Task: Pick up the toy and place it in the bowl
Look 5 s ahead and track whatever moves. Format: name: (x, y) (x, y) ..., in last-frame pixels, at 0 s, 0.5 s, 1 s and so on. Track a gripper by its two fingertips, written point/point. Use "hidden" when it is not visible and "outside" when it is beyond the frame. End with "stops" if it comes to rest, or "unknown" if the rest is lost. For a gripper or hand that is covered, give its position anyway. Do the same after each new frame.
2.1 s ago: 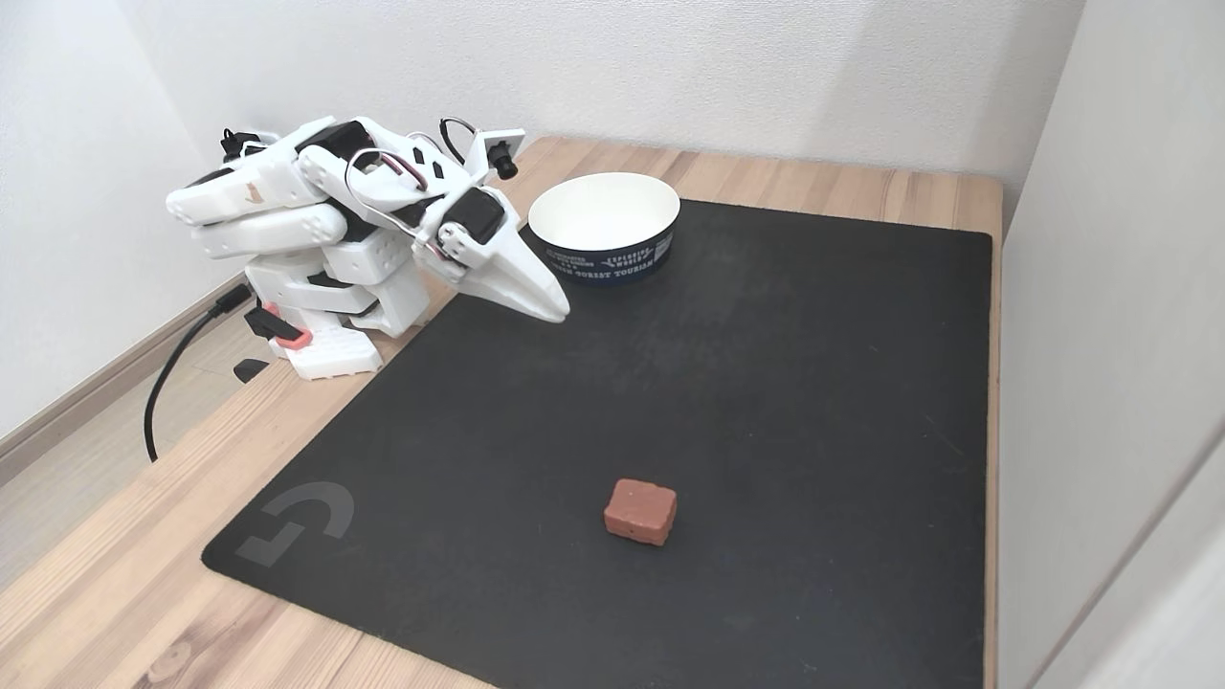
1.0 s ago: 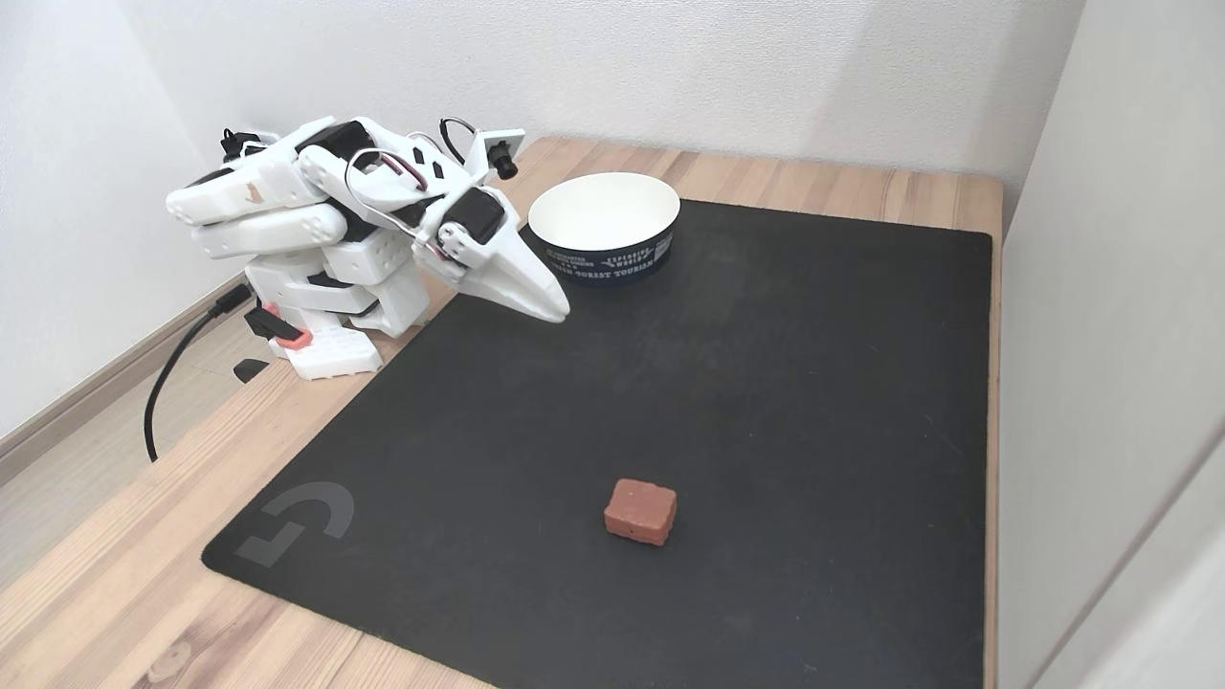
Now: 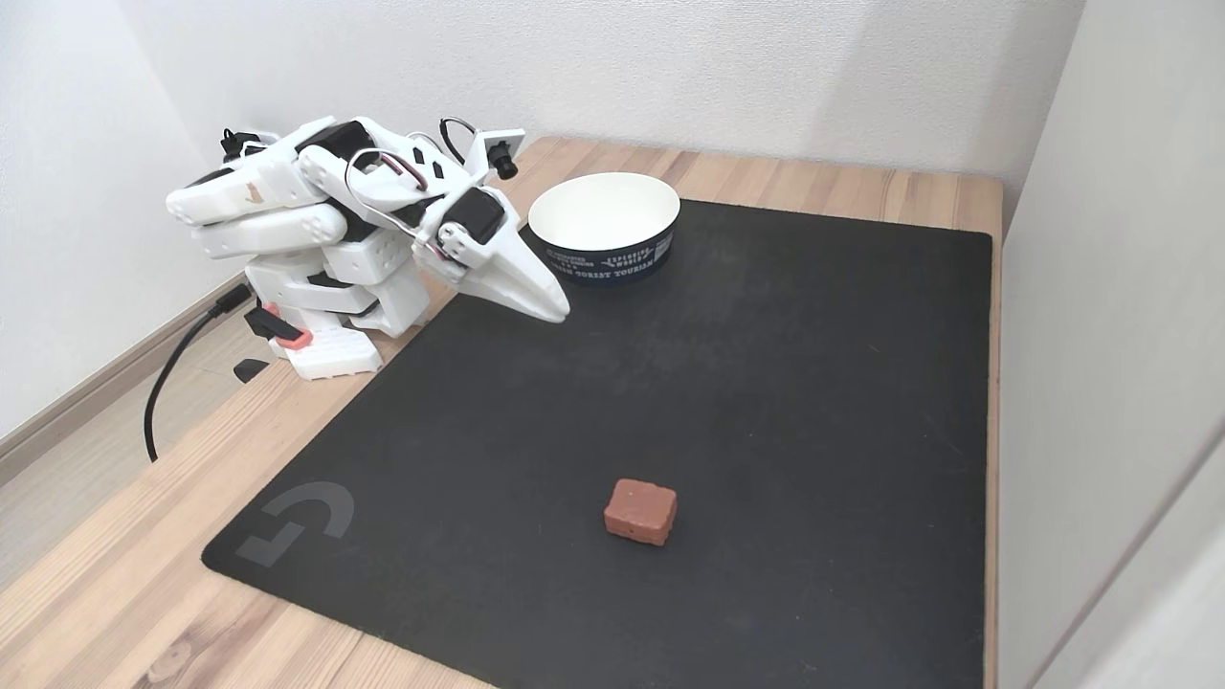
gripper: (565, 320)/(565, 320) (565, 320)/(565, 320) (565, 320)/(565, 320) (563, 300)/(563, 300) (545, 282)/(545, 282) (563, 373)/(563, 373) (615, 477)/(615, 477) (633, 492)/(634, 493) (632, 482)/(632, 482) (647, 467)/(648, 467) (642, 466)/(642, 466)

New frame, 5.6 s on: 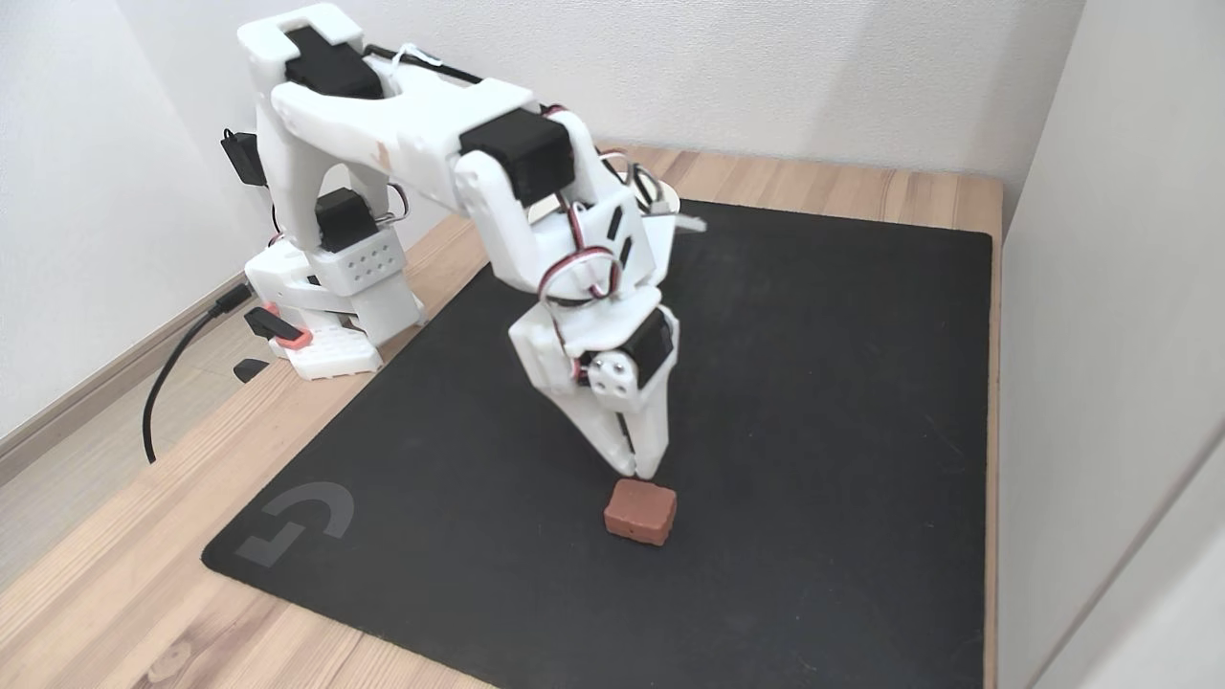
reddish-brown toy block: (639, 511) (639, 511) (639, 511) (639, 511) (639, 511) (639, 511) (639, 511) (639, 512) (639, 512) (639, 494) (685, 346)
gripper: (636, 474)/(636, 474) (635, 475)/(636, 475) (601, 462)/(679, 475) (585, 456)/(663, 476) (579, 466)/(657, 490) (574, 484)/(648, 512) (588, 510)/(661, 538) (589, 511)/(659, 538) (609, 525)/(630, 532) (599, 520)/(620, 528) (688, 368)/(708, 369)

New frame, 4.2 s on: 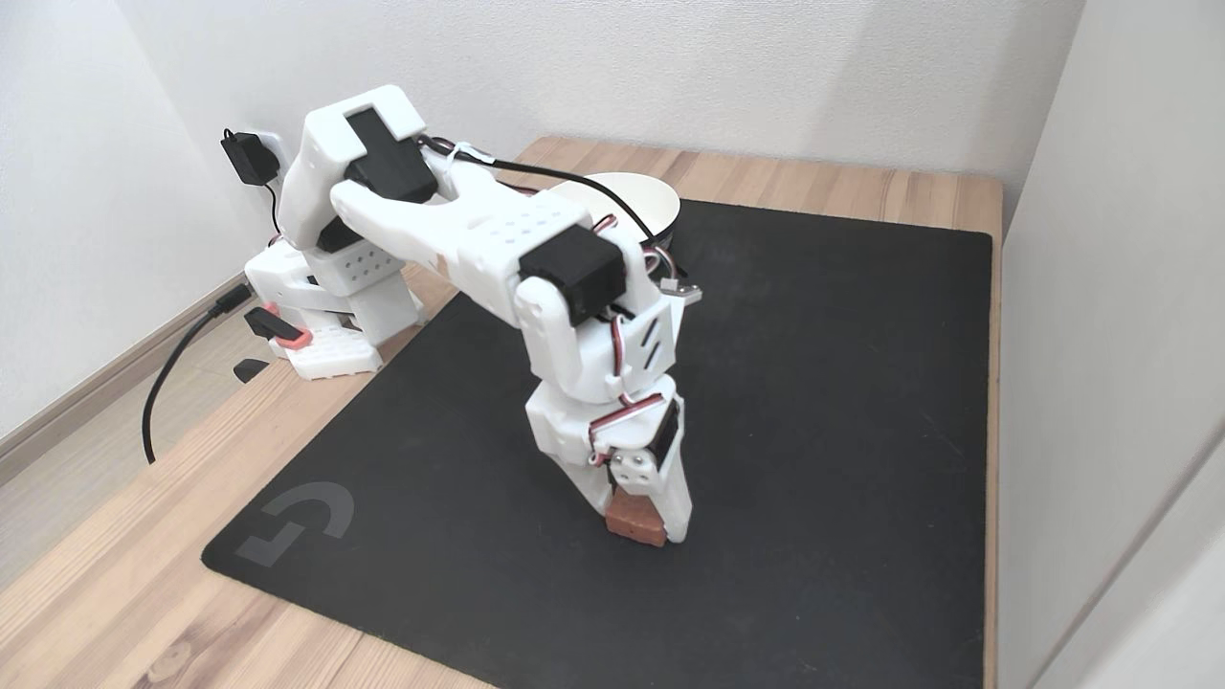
reddish-brown toy block: (639, 513) (639, 478) (725, 230) (638, 187) (605, 198) (636, 218) stops
gripper: (609, 525)/(630, 532) (628, 476)/(649, 482) (719, 241)/(736, 235) (635, 179)/(647, 171) (598, 215)/(610, 208) (594, 216)/(622, 199) (618, 218)/(621, 216) (604, 273)/(604, 273) (574, 319)/(574, 319) stops

